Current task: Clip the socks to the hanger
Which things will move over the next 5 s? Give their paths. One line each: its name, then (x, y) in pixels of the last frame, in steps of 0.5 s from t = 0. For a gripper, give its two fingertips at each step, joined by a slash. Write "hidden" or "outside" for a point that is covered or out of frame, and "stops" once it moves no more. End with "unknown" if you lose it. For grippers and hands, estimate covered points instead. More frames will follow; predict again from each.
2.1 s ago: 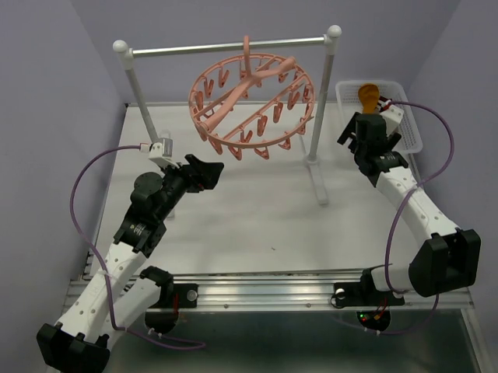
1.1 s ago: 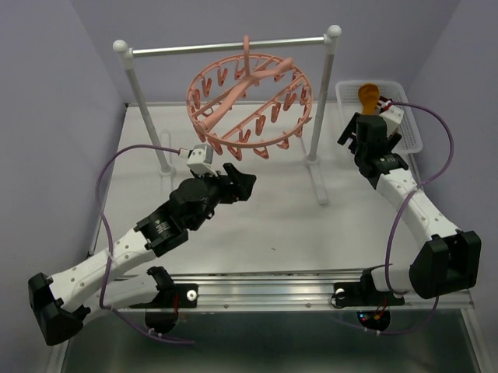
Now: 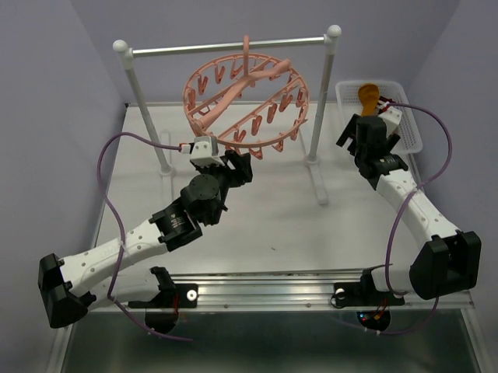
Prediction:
robot's left gripper: (227, 155)/(248, 153) (223, 152)/(245, 150) (223, 149)/(244, 148) (225, 147)/(241, 145) (224, 145)/(242, 144) (226, 143)/(240, 142) (231, 141)/(235, 141) (233, 140)/(237, 140) (235, 141)/(239, 141) (238, 143)/(242, 142) (233, 140)/(237, 140)
robot's right gripper: (348, 136)/(373, 149) (346, 136)/(372, 148) (346, 137)/(372, 148) (345, 137)/(371, 148) (345, 137)/(371, 148) (345, 137)/(371, 148) (345, 137)/(371, 148) (358, 127)/(382, 140) (368, 112)/(390, 121) (363, 115)/(378, 120) (368, 122)/(369, 122)

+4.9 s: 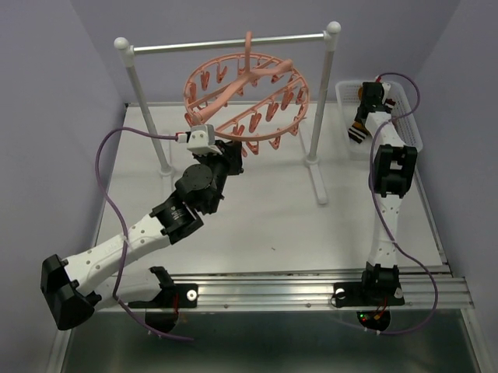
brown sock with striped cuff: hidden hidden (378, 118) (375, 121) (383, 131) (364, 131) (364, 132) (363, 131) (363, 131) (363, 130) (362, 125)
robot's right gripper: (365, 120)/(373, 122) (376, 110)/(376, 110) (390, 90)/(390, 90) (391, 95)/(391, 95) (391, 109)/(391, 109) (364, 114)/(371, 118) (362, 118)/(381, 127) (374, 127)/(387, 134) (372, 140)/(383, 146) (374, 141)/(376, 142) (379, 128)/(379, 128)

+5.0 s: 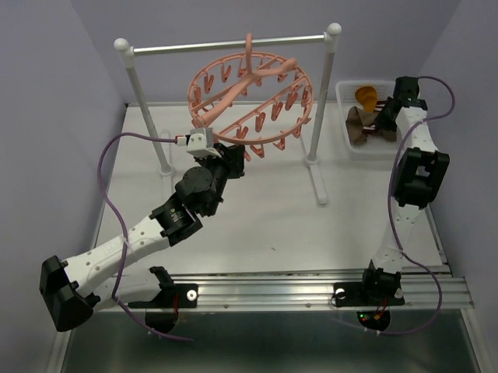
brown sock with striped cuff: (362, 125) (367, 127) (359, 127) (305, 153) (287, 168) (279, 170) (276, 174) (272, 181) (269, 184) (269, 175) (269, 176)
robot's right gripper: (379, 128)/(379, 128) (382, 108)/(382, 108) (368, 104)/(368, 104) (316, 134)/(316, 134) (287, 153)/(287, 153) (282, 153)/(282, 153) (274, 153)/(274, 153) (271, 165)/(271, 165) (271, 163)/(271, 163) (271, 157)/(271, 157) (270, 154)/(270, 154)

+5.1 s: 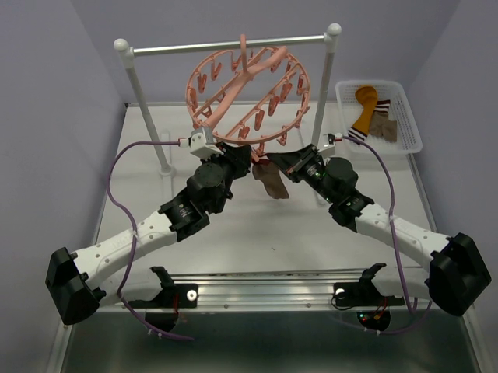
brown sock with striped cuff: (269, 177) (268, 171) (261, 176) (254, 174) (242, 180) (228, 183) (218, 183) (223, 178) (222, 179) hidden (225, 183)
robot's left gripper: (244, 146)/(248, 145) (245, 146)/(248, 145) (245, 146)/(248, 145) (235, 151)/(258, 142) (228, 151)/(251, 141) (205, 147)/(229, 133) (209, 144)/(237, 145) (238, 159)/(264, 168) (243, 165)/(268, 172) (242, 164)/(266, 164) (239, 159)/(262, 156)
robot's right gripper: (269, 154)/(269, 154) (266, 152)/(266, 152) (261, 155)/(261, 155) (260, 152)/(260, 152) (261, 149)/(268, 160) (290, 148)/(305, 159) (302, 145)/(326, 155) (299, 149)/(325, 155) (298, 150)/(325, 156) (300, 148)/(327, 155) (302, 148)/(328, 155)

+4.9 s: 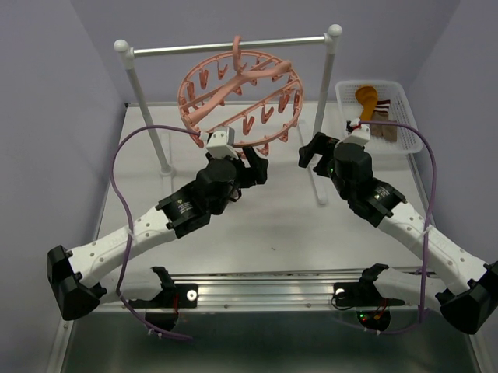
pink round clip hanger: (240, 99) (238, 98) (246, 95) (247, 97) (234, 97) (218, 98) (210, 101) stops
brown sock with striped cuff: (225, 183) (226, 183) (217, 177) (214, 171) (203, 167) (192, 169) (182, 172) (186, 174) (189, 175) (187, 177) hidden
robot's left gripper: (243, 162)/(266, 160) (224, 153)/(245, 147) (192, 140)/(211, 130) (178, 132)/(196, 120) (171, 120)/(189, 108) (165, 119)/(187, 106) (154, 123)/(181, 108) (152, 139)/(179, 123) (181, 154)/(204, 150) (207, 161)/(228, 161) (197, 172)/(221, 167)
robot's right gripper: (302, 148)/(328, 155) (302, 148)/(329, 154) (291, 156)/(318, 153) (280, 148)/(302, 123) (269, 147)/(285, 120) (259, 148)/(272, 122) (250, 157)/(260, 129) (250, 158)/(260, 131) (250, 156)/(262, 129) (248, 159)/(259, 132) (246, 160)/(258, 133)

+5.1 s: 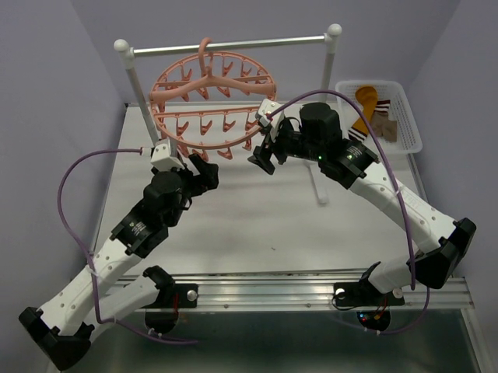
brown sock with striped cuff: hidden hidden (185, 178) (185, 178) (185, 177) (186, 177) (192, 177) (198, 182) (204, 188) (204, 181) (196, 180)
robot's left gripper: (191, 171)/(216, 165) (191, 163)/(214, 157) (190, 155)/(211, 150) (192, 154)/(209, 150) (194, 152)/(204, 149) (196, 150)/(205, 148) (206, 156)/(213, 154) (212, 156)/(212, 156) (206, 154)/(206, 154) (201, 150)/(201, 150) (187, 143)/(187, 143)
robot's right gripper: (246, 159)/(257, 133) (246, 158)/(258, 132) (246, 157)/(258, 131) (246, 157)/(258, 131) (246, 157)/(258, 131) (250, 151)/(267, 127) (269, 135)/(297, 119) (318, 116)/(351, 115) (296, 126)/(326, 117) (282, 137)/(296, 106) (271, 125)/(275, 96)

